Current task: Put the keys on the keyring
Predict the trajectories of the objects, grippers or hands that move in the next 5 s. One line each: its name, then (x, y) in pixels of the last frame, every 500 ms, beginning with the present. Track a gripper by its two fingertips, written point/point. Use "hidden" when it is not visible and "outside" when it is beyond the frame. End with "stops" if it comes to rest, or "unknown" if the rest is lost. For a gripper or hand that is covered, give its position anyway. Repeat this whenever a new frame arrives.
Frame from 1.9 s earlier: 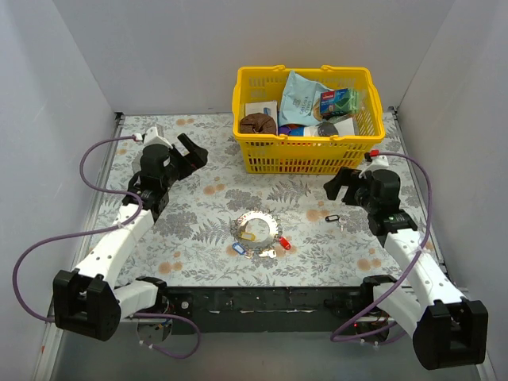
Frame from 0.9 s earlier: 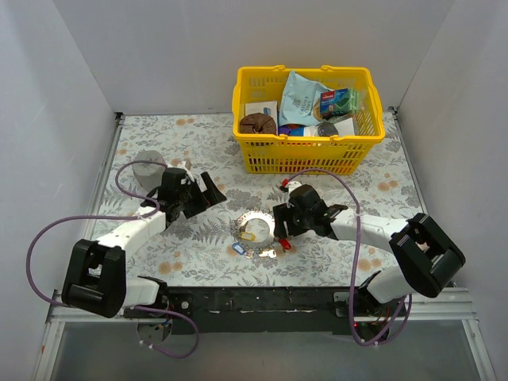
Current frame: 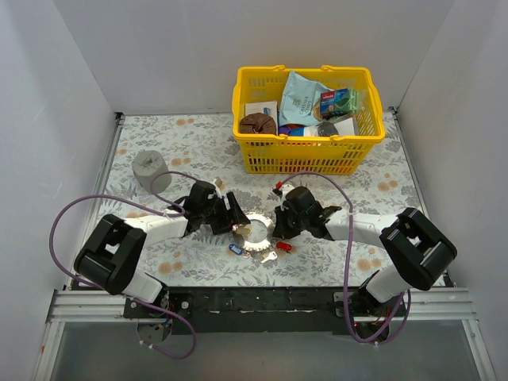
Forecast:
metal keyring disc with tagged keys: (255, 232) (256, 240) (253, 244) (254, 244) (256, 242) (256, 232) stops
robot's left gripper: (235, 229)/(249, 221) (240, 216)/(250, 212) (233, 210)/(246, 206) (222, 245)/(233, 239) (236, 239)/(238, 238) (246, 210)/(247, 210) (230, 208)/(245, 203) (237, 218)/(250, 214) (248, 213)/(259, 210) (251, 217)/(262, 216) (241, 216)/(253, 211)
robot's right gripper: (274, 234)/(274, 234) (276, 240)/(276, 240) (268, 232)/(280, 226) (261, 228)/(270, 224) (268, 229)/(271, 228) (271, 230)/(275, 229) (270, 227)/(281, 222) (280, 235)/(290, 231) (276, 237)/(285, 234) (270, 241)/(278, 237) (256, 245)/(262, 240)

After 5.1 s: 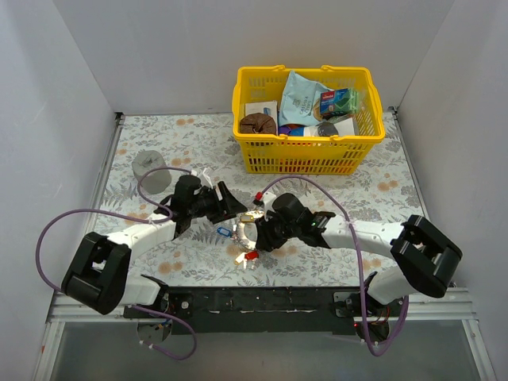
metal keyring disc with tagged keys: (256, 229) (256, 229) (256, 229) (255, 229) (254, 229) (272, 236) (270, 232) (270, 235) (266, 233) (270, 230) (268, 237)
robot's left gripper: (237, 215)/(247, 209) (238, 216)/(247, 209) (239, 217)/(247, 210) (235, 216)/(244, 211) (234, 204)/(244, 203) (241, 199)/(247, 203) (251, 197)/(256, 203) (255, 200)/(261, 207) (245, 194)/(254, 200) (249, 199)/(257, 207) (257, 212)/(259, 223)
robot's right gripper: (256, 246)/(261, 242) (260, 252)/(263, 249) (263, 251)/(263, 251) (264, 245)/(264, 245) (262, 230)/(262, 230) (273, 225)/(273, 225) stops

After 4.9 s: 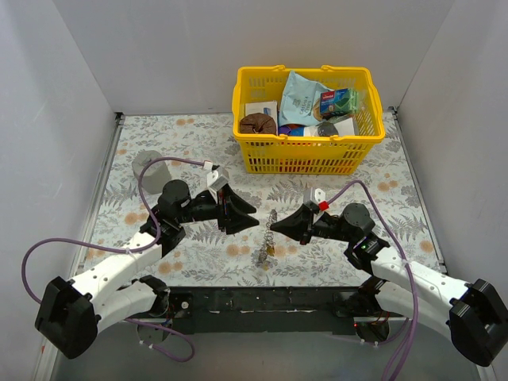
metal keyring disc with tagged keys: (268, 237) (268, 238) (268, 239) (268, 238) (267, 237) (257, 236) (242, 236) (244, 240) (252, 234) (266, 229) (281, 227)
robot's left gripper: (256, 211)/(259, 221) (260, 216)/(261, 225) (265, 222)/(266, 231) (267, 226)/(268, 230) (267, 227)/(268, 229) (247, 198)/(257, 213) (235, 192)/(249, 205) (237, 196)/(251, 209) stops
robot's right gripper: (270, 225)/(270, 225) (269, 228)/(269, 228) (269, 229)/(269, 229) (269, 229)/(269, 229) (269, 228)/(269, 228) (255, 219)/(255, 219) (248, 227)/(248, 227) (264, 233)/(264, 233) (266, 225)/(266, 225) (273, 211)/(273, 211) (264, 222)/(264, 222)

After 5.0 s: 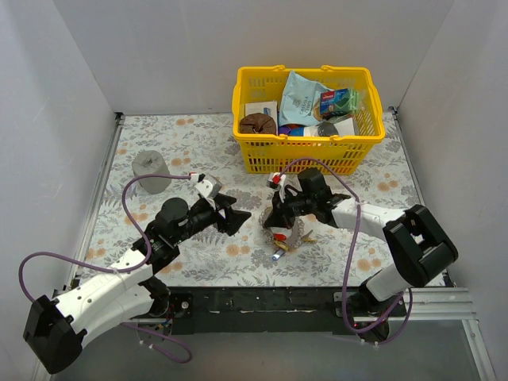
robot's left gripper: (237, 200)/(251, 212) (236, 200)/(251, 212) (239, 205)/(257, 217) (240, 208)/(259, 212) (241, 220)/(257, 219) (244, 223)/(258, 222) (245, 224)/(258, 222) (247, 223)/(259, 221) (251, 223)/(261, 222) (254, 224)/(261, 223) (255, 226)/(259, 226)
robot's right gripper: (264, 224)/(264, 224) (259, 225)/(267, 209) (281, 209)/(297, 200) (287, 218)/(304, 211) (285, 226)/(299, 220) (285, 227)/(295, 222) (285, 226)/(294, 221) (290, 216)/(302, 211) (294, 221)/(307, 217) (294, 228)/(306, 225) (292, 227)/(305, 225)

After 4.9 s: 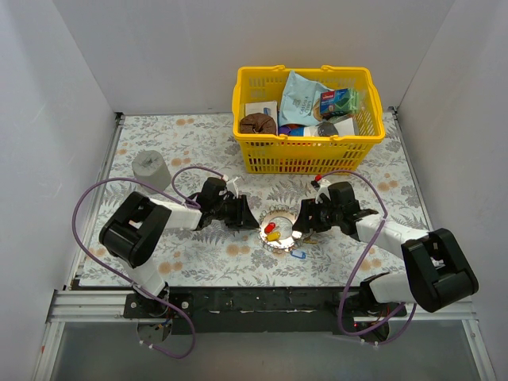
robot's left gripper: (255, 226)/(259, 226) (255, 226)/(259, 226) (253, 223)/(260, 222) (247, 222)/(254, 222) (258, 228)/(264, 230) (276, 234)/(281, 236) (283, 239)/(289, 242) (285, 241)/(290, 244) (286, 243)/(291, 246) (288, 244)/(291, 246) (288, 240)/(292, 243)
robot's right gripper: (293, 227)/(306, 225) (291, 230)/(303, 228) (293, 235)/(305, 232) (292, 237)/(304, 232) (287, 236)/(298, 229) (291, 242)/(297, 240) (293, 244)/(293, 244) (295, 251)/(295, 251) (293, 250)/(293, 250) (293, 249)/(293, 249) (288, 245)/(297, 242)

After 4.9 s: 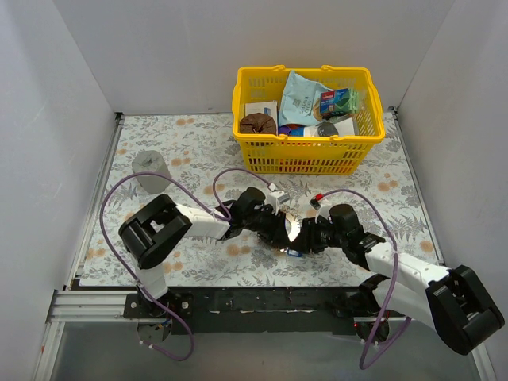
metal keyring disc with tagged keys: (279, 229) (279, 229) (279, 229) (279, 228) (278, 227) (276, 224) (278, 216) (270, 223) (276, 233) (280, 239) (276, 238)
robot's left gripper: (288, 242)/(291, 244) (292, 224)/(296, 228) (288, 221)/(293, 225) (287, 222)/(292, 226) (286, 221)/(291, 226) (282, 219)/(288, 224) (270, 205)/(276, 210) (270, 209)/(274, 214) (270, 212)/(272, 218) (271, 216)/(273, 222) (270, 217)/(272, 225)
robot's right gripper: (289, 246)/(296, 244) (288, 246)/(297, 244) (289, 247)/(295, 247) (288, 247)/(292, 246) (290, 245)/(290, 245) (288, 240)/(288, 240) (287, 225)/(287, 225) (285, 219)/(285, 219) (284, 221)/(284, 221) (282, 225)/(282, 225) (280, 224)/(280, 224)

